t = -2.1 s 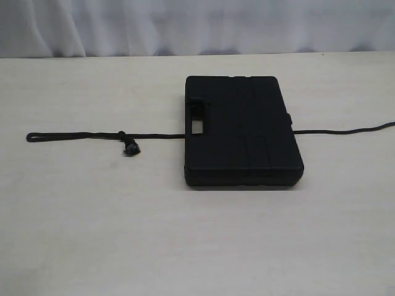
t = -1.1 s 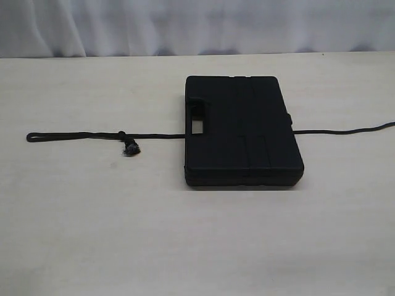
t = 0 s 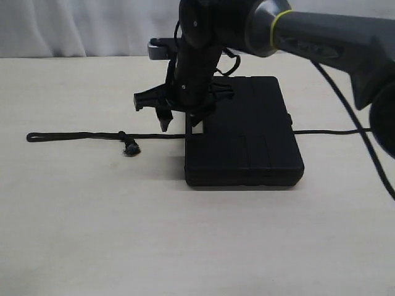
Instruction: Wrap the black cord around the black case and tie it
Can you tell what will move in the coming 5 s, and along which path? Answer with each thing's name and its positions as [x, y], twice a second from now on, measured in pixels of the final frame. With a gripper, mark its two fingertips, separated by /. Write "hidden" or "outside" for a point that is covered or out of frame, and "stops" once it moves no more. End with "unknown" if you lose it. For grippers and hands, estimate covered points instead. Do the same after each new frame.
black plastic case: [241, 131] [241, 131] [241, 131] [241, 131] [243, 129] [249, 123] [238, 108] [248, 105] [265, 103] [277, 102] [279, 102]
robot's right gripper: [162, 126]/[192, 121] [175, 120]/[202, 114] [172, 125]/[198, 119] [172, 129]/[197, 124] [182, 128]/[193, 126] [191, 117]/[200, 114] [203, 63]/[214, 65] [223, 55]/[229, 61] [251, 57]/[258, 63] [291, 57]/[299, 60] [285, 58]/[301, 61]

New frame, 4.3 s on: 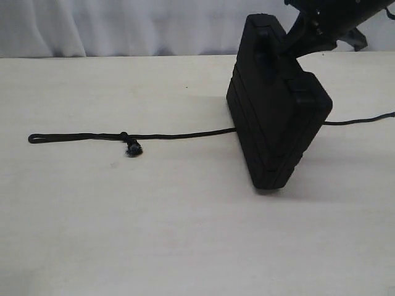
black plastic case: [276, 102] [278, 102] [281, 102] stops
robot's right gripper: [276, 58]/[283, 62] [281, 54]/[297, 59] [281, 56]/[297, 59] [285, 57]/[301, 60] [283, 57]/[302, 60] [288, 57]/[308, 59] [289, 57]/[308, 59] [280, 55]/[298, 57] [286, 56]/[305, 58] stops

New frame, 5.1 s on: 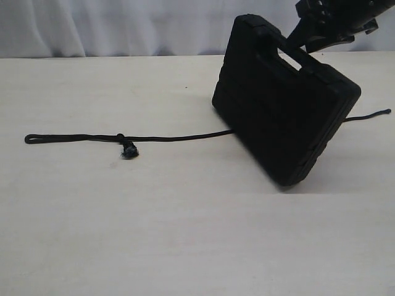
black plastic case: [283, 102] [282, 102] [280, 102] [278, 103] [276, 103] [277, 103] [278, 103] [281, 103] [282, 102] [289, 94] [296, 96]
black cord with knotted loop: [204, 136] [204, 136] [204, 136] [204, 136] [204, 136] [204, 136] [204, 136] [204, 136] [206, 134] [213, 131] [213, 131]
robot's left gripper: outside outside outside [244, 16]/[244, 16] [245, 23]/[245, 23] [246, 24]/[246, 24] [247, 27]/[247, 27] [246, 27]/[246, 27] [235, 55]/[235, 55] [237, 55]/[237, 55] [244, 53]/[244, 53]
robot's right gripper: [284, 54]/[303, 57] [284, 54]/[303, 56] [280, 54]/[298, 57] [272, 59]/[289, 63] [270, 58]/[287, 63] [271, 56]/[288, 58] [273, 55]/[288, 54] [272, 51]/[288, 45] [261, 70]/[276, 62] [269, 61]/[279, 55] [278, 59]/[293, 53]

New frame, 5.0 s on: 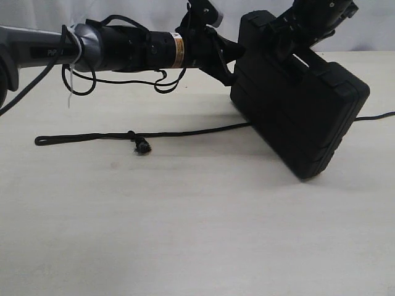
robot's left gripper: [244, 53]/[244, 53] [245, 53]/[245, 53] [245, 55]/[245, 55] [245, 55]/[245, 55] [245, 56]/[245, 56] [245, 56]/[245, 56] [244, 61]/[244, 61] [209, 27]/[209, 27] [58, 59]/[58, 59] [131, 108]/[132, 123] [147, 122]/[145, 140]
robot's right gripper: [278, 59]/[293, 53] [277, 48]/[294, 43] [284, 48]/[300, 42] [284, 48]/[301, 42] [284, 58]/[300, 52] [288, 48]/[305, 42] [291, 50]/[303, 46] stops

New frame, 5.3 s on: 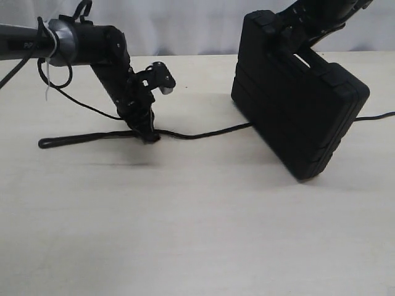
black cord with knotted loop: [215, 133] [237, 151] [225, 173] [226, 174] [228, 175] [228, 176] [230, 174] [241, 161] [254, 147] [250, 149] [248, 150]
robot's left gripper: [151, 134]/[151, 136] [223, 133]/[227, 131] [205, 138]/[220, 136] [159, 167]/[164, 186] [175, 181]/[178, 187] [178, 178]/[185, 183] [171, 179]/[183, 203] [189, 164]/[193, 166] [207, 138]/[211, 137] [166, 136]/[187, 133] [145, 103]/[146, 128]

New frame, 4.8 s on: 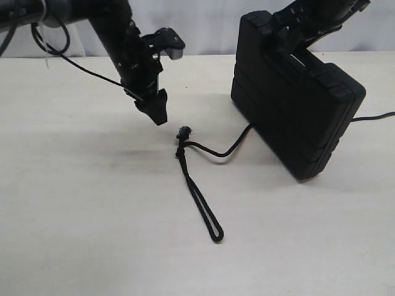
black cord with knotted loop: [248, 150] [248, 150] [248, 150] [250, 149] [259, 145] [264, 130] [264, 110] [261, 100] [265, 96] [277, 97] [285, 101]
robot's left gripper: [154, 105]/[163, 124] [160, 113]/[156, 138] [191, 138]/[168, 152] [186, 158]/[163, 171] [193, 175]/[192, 175] [213, 130]/[213, 131] [207, 87]/[208, 88] [220, 57]/[221, 57] [215, 48]/[215, 48] [265, 72]/[266, 72] [274, 67]/[289, 88]

